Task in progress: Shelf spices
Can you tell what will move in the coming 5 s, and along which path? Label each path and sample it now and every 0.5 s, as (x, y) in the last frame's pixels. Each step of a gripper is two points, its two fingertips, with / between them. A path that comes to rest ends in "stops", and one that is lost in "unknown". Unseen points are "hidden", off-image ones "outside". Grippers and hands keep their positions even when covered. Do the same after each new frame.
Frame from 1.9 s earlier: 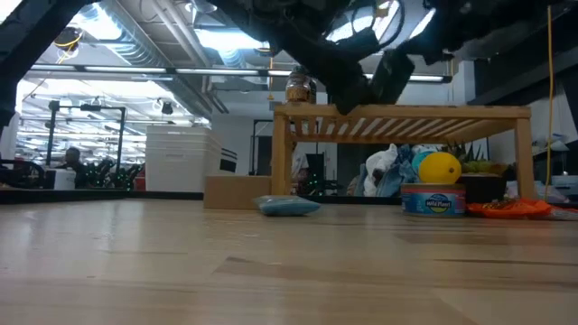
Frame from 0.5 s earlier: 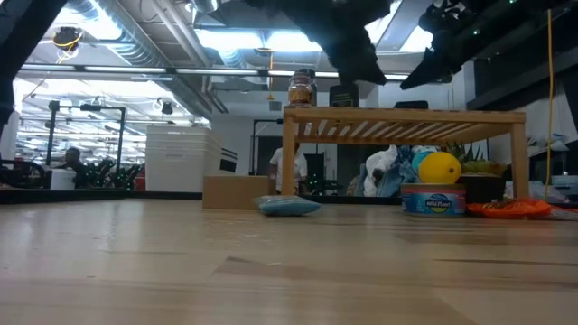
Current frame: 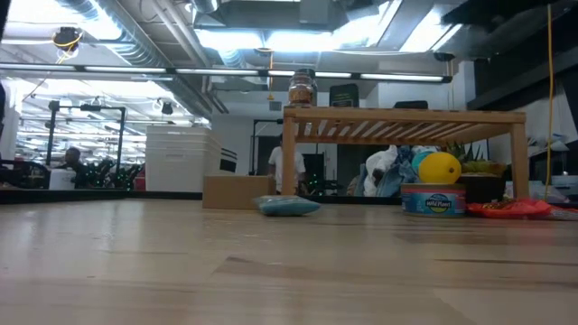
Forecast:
robot's left gripper: outside outside outside (161, 35)/(161, 35) (176, 36)/(176, 36) (206, 42)/(206, 42) (224, 65)/(224, 65) (233, 81)/(233, 81) stops
robot's right gripper: (444, 21)/(444, 21) (519, 0)/(519, 0) outside outside outside outside (460, 48)/(460, 48) (419, 65)/(419, 65) (411, 84)/(411, 84) (415, 83)/(415, 83) (393, 86)/(394, 86)

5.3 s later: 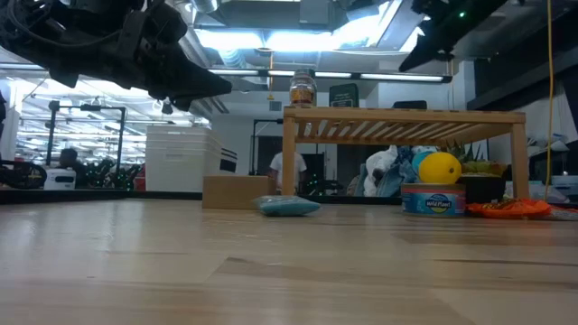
dark green spice tin: (411, 107) (411, 107) (408, 107) (407, 107) (407, 107) (404, 105) (400, 103) (401, 102) (401, 102) (395, 100) (386, 98)
robot's right gripper: (403, 71)/(403, 71) (403, 99)/(403, 99) (401, 107)/(401, 107) (402, 108)/(402, 108) (404, 110)/(404, 110) (403, 112)/(404, 112) (396, 120)/(396, 120) (397, 121)/(397, 121) (396, 120)/(396, 120) (391, 120)/(391, 120) (386, 131)/(386, 131)

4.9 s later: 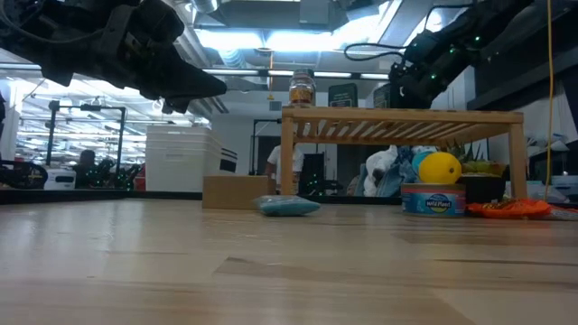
robot's left gripper: (225, 89)/(225, 89) (222, 88)/(222, 88) (224, 90)/(224, 90) (222, 38)/(222, 38) (179, 23)/(179, 23) (159, 60)/(159, 60) (152, 53)/(152, 53) stops
robot's right gripper: (388, 130)/(388, 130) (387, 131)/(387, 131) (402, 103)/(402, 103) (438, 39)/(438, 39) (505, 4)/(504, 5) outside outside outside outside outside (480, 28)/(480, 28)

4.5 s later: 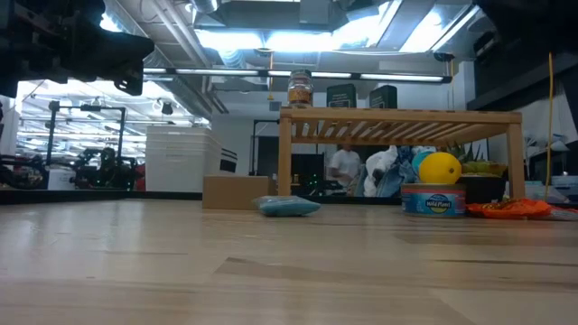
robot's left gripper: (154, 48)/(154, 48) (154, 49)/(154, 49) (153, 59)/(153, 59) (151, 67)/(151, 67) (148, 83)/(148, 83) (136, 119)/(136, 119) (117, 155)/(117, 155) (128, 81)/(128, 81) (125, 58)/(125, 58) stops
robot's right gripper: outside (480, 28)/(480, 28) (476, 76)/(476, 76) (475, 99)/(475, 99) (458, 117)/(458, 118) (458, 120)/(456, 121) (458, 118)/(456, 119) (464, 78)/(462, 80) stops

